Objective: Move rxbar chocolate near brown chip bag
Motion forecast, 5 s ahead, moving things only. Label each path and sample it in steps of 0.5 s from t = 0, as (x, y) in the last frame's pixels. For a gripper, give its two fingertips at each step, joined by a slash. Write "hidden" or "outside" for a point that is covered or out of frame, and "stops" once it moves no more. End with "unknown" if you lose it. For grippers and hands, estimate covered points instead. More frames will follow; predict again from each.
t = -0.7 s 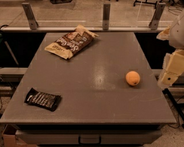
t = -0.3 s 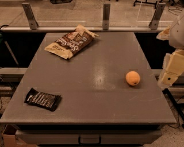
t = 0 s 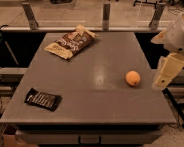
black rxbar chocolate bar: (43, 100) (43, 100) (43, 100) (43, 100) (43, 100) (43, 100) (43, 100) (43, 100) (43, 100) (44, 99) (51, 90)
robot gripper with yellow fingers: (156, 88)/(152, 41) (121, 101)/(116, 55) (93, 107)/(90, 61) (69, 110)/(69, 63) (57, 113)/(57, 66) (51, 116)/(53, 71) (47, 119)/(51, 79) (44, 116)/(48, 83) (41, 113)/(45, 87) (44, 107)/(45, 92) (51, 98)/(53, 84)

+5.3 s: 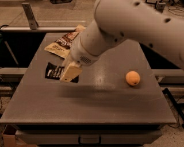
black rxbar chocolate bar: (62, 73) (62, 65) (67, 61) (84, 49) (91, 45) (93, 44) (95, 45) (97, 46) stops
robot gripper with yellow fingers: (64, 80)/(64, 66) (63, 73)/(64, 57) (68, 69)/(69, 53) (85, 56)/(85, 41) (92, 51)/(92, 38) (94, 49)/(95, 38) (96, 49)/(96, 38) (97, 49)/(98, 38) (97, 55)/(101, 29) (102, 54)/(107, 21) (112, 48)/(116, 10)

